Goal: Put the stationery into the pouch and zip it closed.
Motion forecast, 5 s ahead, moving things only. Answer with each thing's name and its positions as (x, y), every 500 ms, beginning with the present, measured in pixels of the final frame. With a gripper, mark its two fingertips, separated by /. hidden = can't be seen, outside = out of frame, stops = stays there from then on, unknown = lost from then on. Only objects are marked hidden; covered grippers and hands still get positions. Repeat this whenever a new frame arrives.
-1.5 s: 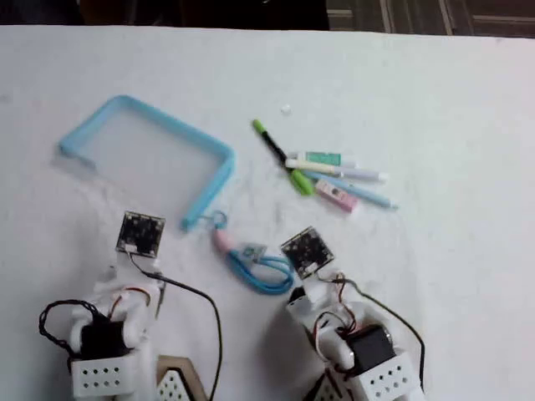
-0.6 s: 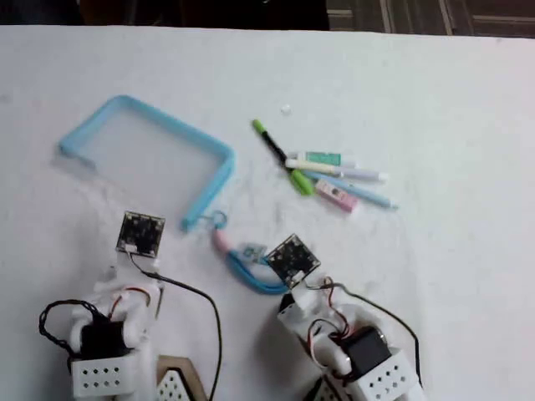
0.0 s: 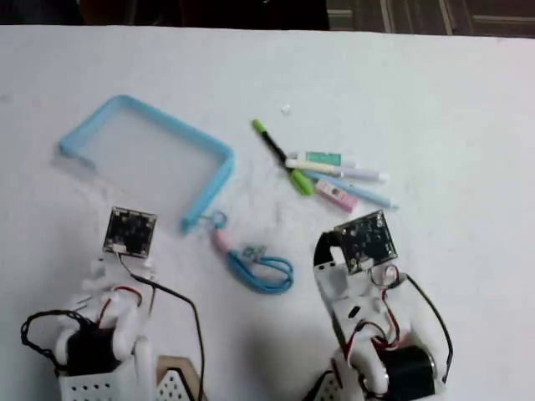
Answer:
clear pouch with blue zipper: (146, 161) (146, 161) (146, 161) (146, 161) (146, 161) (147, 161) (148, 156) (148, 151) (152, 182) (150, 181) (150, 178)
left gripper: (140, 274)/(132, 272) (136, 260)/(120, 258) (132, 245)/(107, 244) (129, 234)/(97, 232) (129, 234)/(97, 232) (128, 234)/(96, 232) (132, 226)/(95, 225) (140, 195)/(81, 201) (120, 179)/(55, 202) (116, 179)/(50, 212) (133, 165)/(65, 193)
right gripper: (322, 235)/(329, 232) (286, 235)/(301, 226) (251, 235)/(273, 220) (217, 236)/(245, 216) (216, 238)/(237, 225) (219, 232)/(229, 225) (212, 203)/(222, 196) (189, 159)/(200, 152) (150, 152)/(164, 144) (156, 151)/(169, 142) (154, 143)/(168, 134)

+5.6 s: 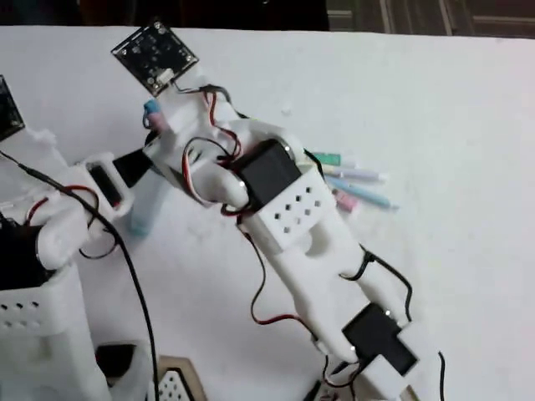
clear pouch with blue zipper: (149, 173) (146, 170) (148, 165) (153, 165) (149, 174) (136, 180) (111, 175) (123, 190) (131, 197) (142, 204) (143, 204)
left gripper: (154, 149)/(84, 171) (131, 158)/(93, 170) (117, 165)/(101, 169) (120, 177)/(109, 177) (115, 192)/(105, 189) (90, 193)/(80, 188) (63, 177)/(51, 173) (75, 190)/(65, 185) (83, 195)/(73, 189) (97, 200)/(88, 194) (97, 200)/(88, 194)
right gripper: (152, 134)/(166, 125) (148, 129)/(162, 121) (163, 114)/(176, 104) (194, 94)/(207, 84) (205, 98)/(216, 88) (207, 108)/(218, 98) (229, 147)/(242, 123) (260, 196)/(288, 128) (269, 157)/(295, 140) (262, 153)/(281, 141) (262, 155)/(271, 148)

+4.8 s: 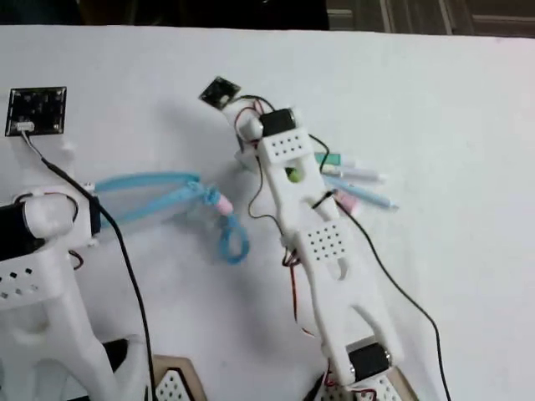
green and black pen: (277, 151) (278, 174) (299, 183) (321, 192) (268, 203) (230, 109) (179, 124) (148, 144) (148, 162) hidden hidden
left gripper: (97, 200)/(88, 194) (97, 200)/(88, 194) (97, 200)/(88, 194) (97, 200)/(88, 194) (97, 200)/(88, 194) (97, 200)/(88, 194) (96, 200)/(87, 193) (94, 194)/(85, 187) (91, 185)/(83, 179) stops
right gripper: (264, 150)/(273, 143) (260, 163)/(268, 156) (280, 171)/(289, 165) (301, 179)/(310, 173) (259, 176)/(273, 174) (227, 89)/(245, 83) (173, 103)/(189, 96) (139, 125)/(158, 115) (167, 155)/(190, 139) (241, 179)/(259, 158) (314, 204)/(328, 176)

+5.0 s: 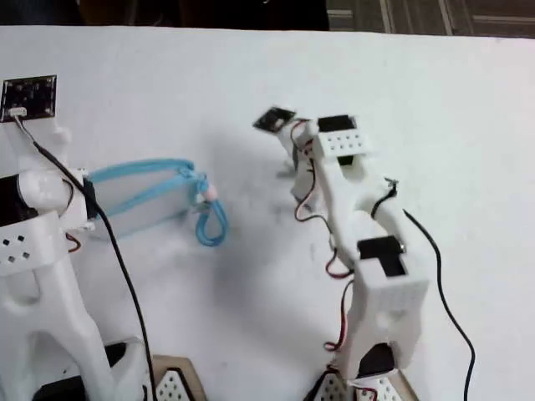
light blue pen: hidden hidden (339, 197) (328, 197) (274, 149) (218, 97) (184, 86) (165, 102) (153, 112) hidden hidden
pink eraser: hidden hidden (333, 201) (323, 206) (265, 160) (204, 109) (169, 97) (152, 110) (142, 118) hidden hidden
right gripper: (314, 204)/(328, 176) (323, 205)/(333, 179) (324, 205)/(332, 187) (307, 204)/(316, 184) (251, 149)/(270, 138) (193, 90)/(222, 89) (159, 75)/(192, 78) (142, 89)/(173, 92) (129, 108)/(161, 105) (122, 133)/(158, 118) (115, 159)/(155, 130)

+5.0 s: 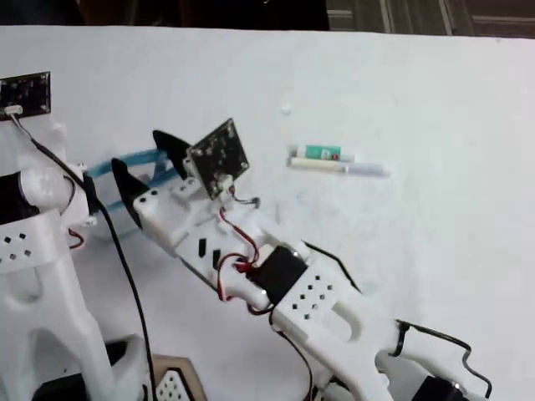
cream and lavender pen: (340, 167) (340, 167) (340, 167) (340, 167) (337, 165) (333, 161) hidden hidden hidden (239, 96) (161, 125)
right gripper: (115, 159)/(155, 130) (139, 115)/(186, 94) (213, 140)/(244, 115) (288, 164)/(302, 135) (318, 172)/(324, 147) (318, 169)/(323, 152) (294, 155)/(303, 143) (267, 136)/(279, 127) (246, 109)/(259, 99) (222, 63)/(243, 53) (156, 99)/(192, 89)

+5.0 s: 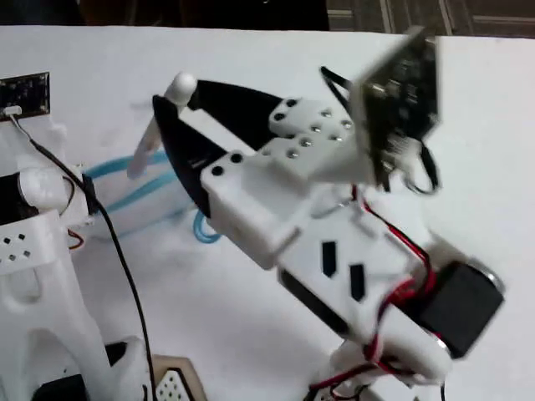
green and white glue stick: hidden hidden hidden (315, 169) (315, 169) (315, 169) (315, 169) (318, 181) (322, 206) (322, 217) (321, 217)
right gripper: (156, 99)/(192, 89) (146, 108)/(182, 95) (136, 118)/(171, 101) (125, 128)/(160, 107) (190, 140)/(222, 125) (254, 152)/(284, 143) (306, 159)/(333, 155) (309, 159)/(337, 155) (313, 174)/(340, 170) (313, 187)/(338, 183) (314, 208)/(334, 206)

